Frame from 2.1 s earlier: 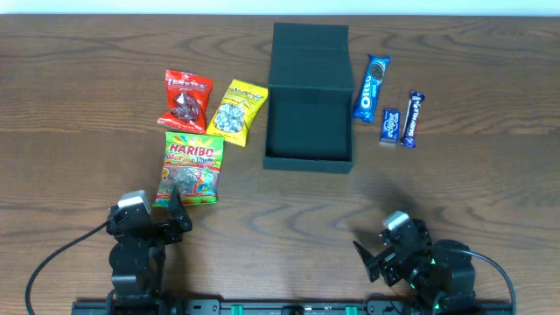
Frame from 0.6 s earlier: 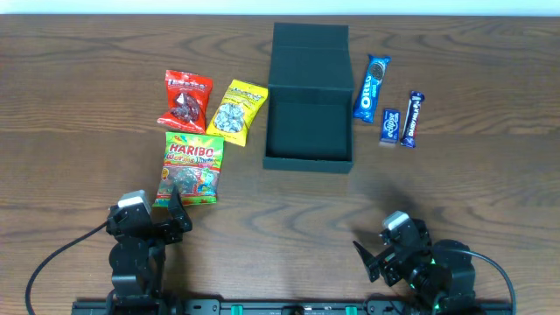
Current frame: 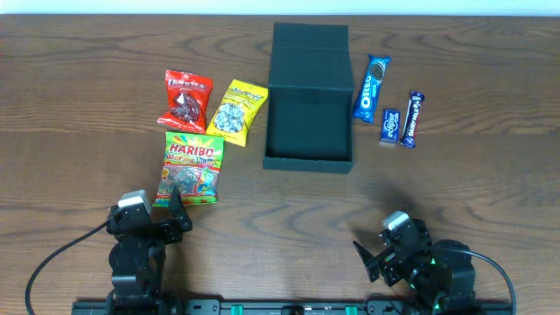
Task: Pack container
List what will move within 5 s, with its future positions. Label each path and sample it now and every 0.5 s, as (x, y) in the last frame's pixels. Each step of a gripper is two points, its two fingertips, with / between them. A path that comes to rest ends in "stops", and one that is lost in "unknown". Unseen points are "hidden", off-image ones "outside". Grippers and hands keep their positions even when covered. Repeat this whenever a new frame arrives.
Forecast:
green Haribo candy bag: (190, 169) (190, 169) (190, 169) (190, 169) (190, 170) (187, 170) (203, 168) (264, 136) (297, 127) (301, 129) (305, 131)
left gripper: (114, 207)/(174, 189) (152, 165)/(197, 169) (167, 132)/(195, 147) (195, 118)/(201, 156) (195, 127)/(203, 161) (188, 144)/(190, 156) (199, 144)/(201, 158) (253, 122)/(255, 139) (294, 108)/(291, 125) (302, 98)/(300, 121) (310, 89)/(309, 117)

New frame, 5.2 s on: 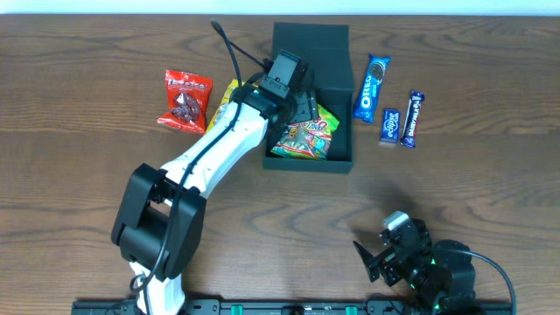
green Haribo candy bag: (306, 132) (306, 132) (306, 132) (303, 131) (298, 130) stops
left gripper: (312, 86)/(312, 116) (312, 91)/(307, 119) (318, 111)/(310, 135) (319, 119)/(310, 141) (316, 119)/(308, 141) (288, 110)/(282, 134) (253, 98)/(251, 125) (227, 90)/(227, 120) (232, 91)/(232, 121) (237, 78)/(237, 109) (244, 66)/(243, 99)
right gripper: (354, 242)/(386, 223) (354, 242)/(386, 223) (354, 242)/(386, 223) (354, 242)/(386, 223) (354, 242)/(386, 223) (350, 238)/(383, 213) (345, 233)/(380, 201) (340, 234)/(370, 197) (345, 218)/(359, 198) (363, 149)/(372, 128) (369, 99)/(376, 71)

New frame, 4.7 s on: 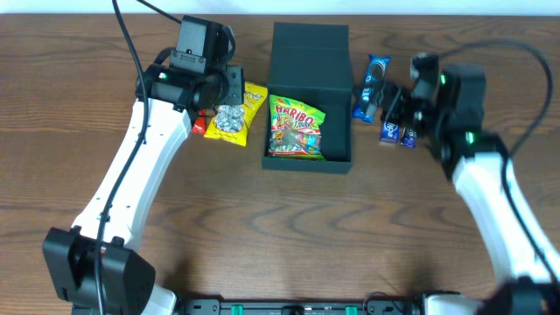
blue Oreo pack: (371, 88) (371, 88) (371, 88) (370, 88) (373, 90) (363, 93) (341, 97) (323, 112) (326, 123) (333, 132) (333, 132)
left gripper: (239, 69)/(238, 101) (247, 64)/(246, 97) (252, 60)/(251, 94) (252, 60)/(251, 94) (252, 60)/(251, 94) (252, 59)/(251, 93) (253, 56)/(251, 90) (246, 53)/(244, 87) (242, 51)/(241, 86) stops
right gripper: (371, 114)/(378, 86) (367, 89)/(374, 62) (367, 75)/(374, 49) (359, 91)/(363, 66) (363, 97)/(366, 78) (352, 95)/(355, 80) (331, 94)/(334, 78) (308, 105)/(312, 89) (312, 119)/(317, 105) (318, 129)/(326, 117) (325, 112)/(333, 97)

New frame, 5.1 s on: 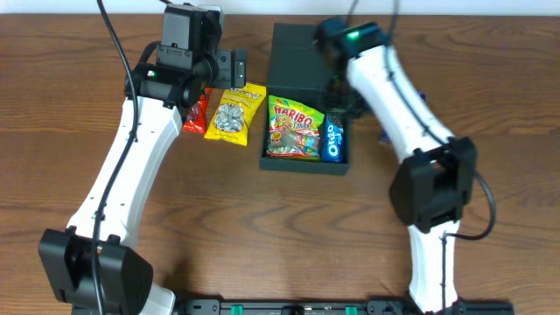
yellow candy bag: (235, 112) (235, 112) (235, 112) (236, 105) (235, 87) (263, 85) (298, 113) (309, 128) stops
left gripper: (242, 51)/(241, 86) (244, 64)/(241, 95) (250, 86)/(245, 114) (244, 94)/(241, 110) (242, 78)/(240, 92) (259, 78)/(255, 92) (284, 101)/(279, 112) (296, 116)/(293, 127) (303, 123)/(300, 134) (309, 127)/(306, 140) (310, 125)/(305, 138)
right gripper: (326, 108)/(334, 93) (381, 90)/(390, 66) (390, 84)/(400, 58) (389, 83)/(399, 56) (389, 82)/(399, 55) (390, 80)/(399, 53) (390, 78)/(399, 51) (390, 76)/(399, 49) stops

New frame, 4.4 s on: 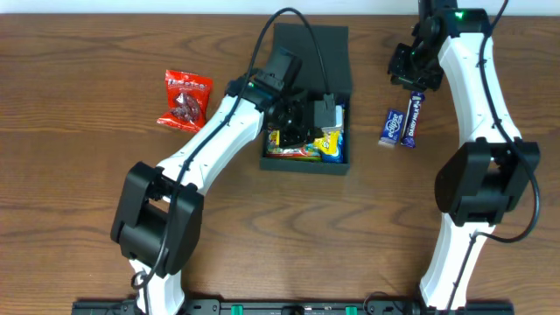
yellow candy bag: (309, 129) (307, 126) (305, 123) (303, 120) stops
red candy bag: (185, 101) (185, 101) (185, 101) (185, 101) (185, 101) (185, 101) (205, 91) (229, 78) (263, 83) (305, 134) (300, 144)
left gripper: (309, 128)/(306, 140) (310, 125)/(306, 139) (311, 123)/(305, 137) (310, 114)/(302, 131) (300, 82)/(288, 105) (217, 82)/(209, 108) (212, 79)/(205, 101) (227, 75)/(220, 92) (252, 86)/(246, 98) (294, 132)/(290, 143) (296, 137)/(291, 149)
right gripper: (390, 73)/(399, 46) (390, 73)/(399, 46) (390, 73)/(399, 46) (390, 73)/(399, 46) (390, 73)/(399, 46) (390, 73)/(399, 46) (394, 73)/(404, 46) (399, 73)/(409, 46) (405, 73)/(416, 46) (411, 72)/(423, 46) (410, 73)/(423, 46)

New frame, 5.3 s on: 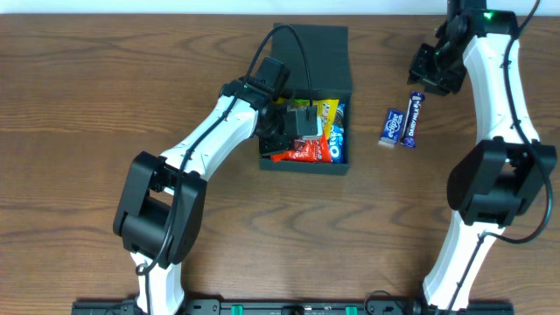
red candy bag: (300, 144) (300, 143) (299, 140) (297, 134) (296, 130) (297, 130) (304, 134) stops
left gripper: (296, 137)/(291, 149) (296, 136)/(291, 150) (284, 126)/(277, 143) (264, 112)/(253, 131) (247, 102)/(235, 123) (260, 121)/(255, 134) (267, 135)/(264, 148) (269, 137)/(266, 151) (257, 135)/(254, 147) (239, 124)/(236, 136) (222, 113)/(219, 125)
right gripper: (410, 73)/(423, 46) (410, 72)/(423, 46) (410, 72)/(422, 46) (410, 72)/(422, 46) (405, 73)/(417, 46) (366, 96)/(372, 69) (354, 88)/(360, 63) (351, 86)/(356, 61) (355, 91)/(361, 66) (375, 93)/(383, 68) (394, 96)/(404, 71)

